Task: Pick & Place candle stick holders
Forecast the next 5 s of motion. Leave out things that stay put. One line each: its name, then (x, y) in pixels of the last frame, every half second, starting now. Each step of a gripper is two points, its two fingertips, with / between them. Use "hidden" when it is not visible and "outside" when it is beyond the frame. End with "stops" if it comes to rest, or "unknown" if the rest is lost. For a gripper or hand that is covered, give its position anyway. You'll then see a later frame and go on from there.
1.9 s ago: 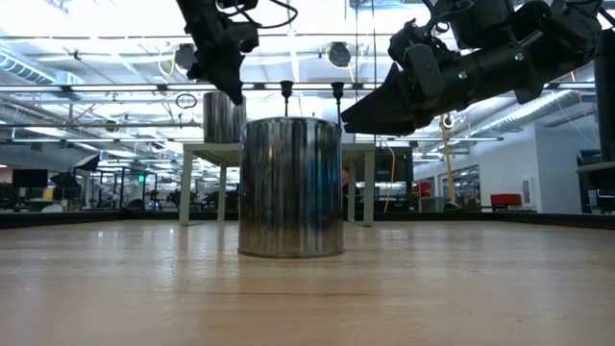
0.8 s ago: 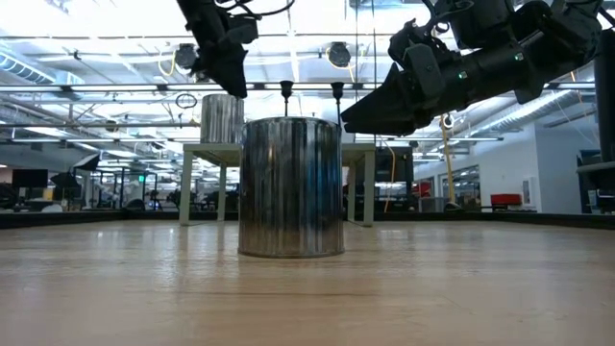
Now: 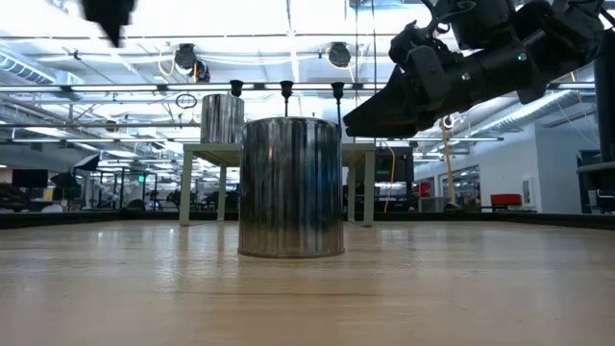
shiny metal cylindrical holder: hidden hidden hidden hidden hidden (130, 134) (261, 64) (267, 87) (273, 110) (274, 121) (277, 121)
robot's left gripper: (120, 51)/(119, 42) outside outside outside outside (114, 82)/(114, 82) (239, 33)/(239, 33) (274, 67)/(274, 67) (273, 98)/(273, 98) (275, 102)/(274, 101) (280, 100)/(280, 100)
robot's right gripper: (341, 113)/(346, 125) (342, 109)/(346, 122) (342, 112)/(345, 121) (342, 113)/(345, 120) (342, 112)/(344, 117) (339, 104)/(342, 111) (339, 103)/(342, 110) (339, 102)/(342, 111) (343, 114)/(345, 120) stops

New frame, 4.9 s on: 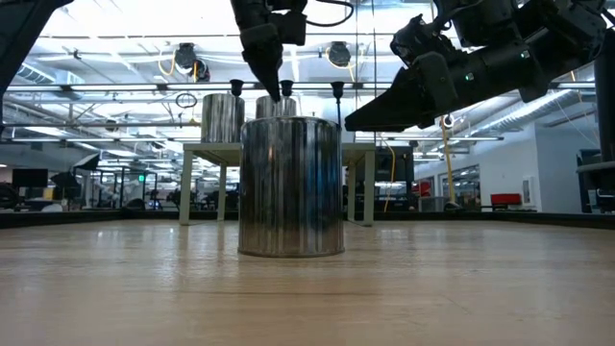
shiny metal cylindrical holder: (291, 187) (291, 187) (291, 187) (291, 187) (297, 188) (315, 153) (337, 111) (344, 103) (341, 112) (339, 119) (339, 119)
robot's left gripper: (278, 101)/(278, 101) (281, 84)/(281, 84) (223, 7)/(220, 4) (196, 30)/(192, 27) (207, 72)/(203, 68) (206, 72)/(203, 69) (226, 51)/(224, 47) (234, 51)/(233, 47) (234, 51)/(233, 47) (234, 50)/(232, 45) (233, 48)/(230, 42)
robot's right gripper: (343, 115)/(345, 121) (343, 115)/(345, 121) (340, 30)/(327, 59) (348, 44)/(298, 70) (323, 124)/(298, 127) (324, 138)/(323, 138) (337, 39)/(337, 39) (343, 83)/(343, 83) (339, 89)/(339, 89) (330, 87)/(329, 88) (324, 65)/(322, 64)

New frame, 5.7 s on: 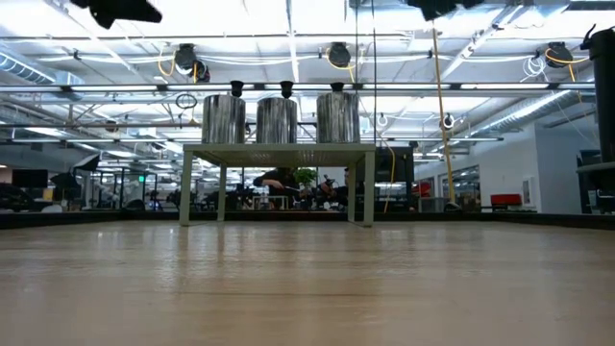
robot's left gripper: (164, 17)/(163, 15) (145, 67)/(145, 66) (142, 52)/(142, 52) (148, 86)/(147, 85) stops
robot's right gripper: outside (460, 20)/(460, 20) (472, 45)/(472, 45) (474, 63)/(474, 63) (476, 86)/(476, 86) (478, 101)/(478, 101) stops

